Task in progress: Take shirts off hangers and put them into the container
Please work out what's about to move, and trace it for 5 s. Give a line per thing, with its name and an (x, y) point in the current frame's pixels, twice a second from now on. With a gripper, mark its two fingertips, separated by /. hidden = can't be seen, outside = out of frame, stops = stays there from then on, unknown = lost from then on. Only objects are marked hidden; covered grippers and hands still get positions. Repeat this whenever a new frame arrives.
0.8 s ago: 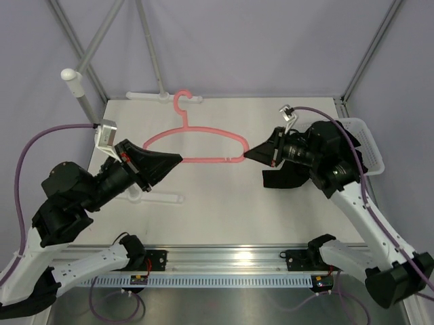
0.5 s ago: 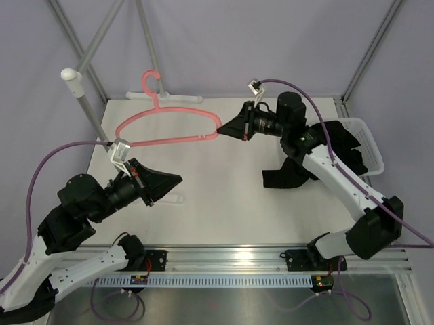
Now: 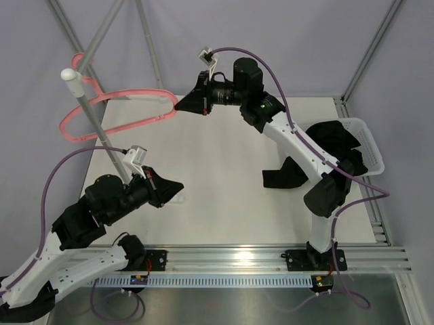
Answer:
pink plastic hanger: (114, 107) (111, 104) (113, 100) (120, 97) (127, 100) (99, 100) (113, 100) (100, 103) (111, 102) (106, 102) (106, 102)
robot's left gripper: (183, 184)/(183, 184) (183, 188)/(183, 188) (184, 189)/(184, 189) (187, 188)/(187, 188) (194, 183)/(195, 183) (211, 159)/(229, 160) (253, 156)/(271, 162) (273, 170)/(284, 175) (280, 179)/(280, 179) (301, 148)/(301, 148) (324, 138)/(324, 138)
robot's right gripper: (176, 107)/(176, 107) (169, 103)/(169, 103) (175, 99)/(175, 99) (187, 103)/(187, 103) (196, 111)/(196, 111) (217, 118)/(237, 105) (306, 120)/(335, 119) (318, 135)/(348, 134) (327, 139)/(357, 139) (327, 139)/(358, 139) (335, 128)/(367, 129)

